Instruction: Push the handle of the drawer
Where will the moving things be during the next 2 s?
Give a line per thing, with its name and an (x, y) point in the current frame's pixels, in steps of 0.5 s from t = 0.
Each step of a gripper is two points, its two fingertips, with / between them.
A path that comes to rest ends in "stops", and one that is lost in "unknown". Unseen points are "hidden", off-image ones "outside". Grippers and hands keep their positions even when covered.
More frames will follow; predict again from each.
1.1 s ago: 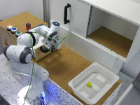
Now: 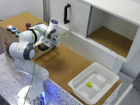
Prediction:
wooden drawer with black handle: (43, 46) (41, 44) (39, 43) (37, 42) (36, 42)
gripper: (52, 45)/(51, 44) (50, 43)/(48, 42) (48, 42)/(46, 41) (45, 40)/(44, 39) (45, 39)/(43, 38)

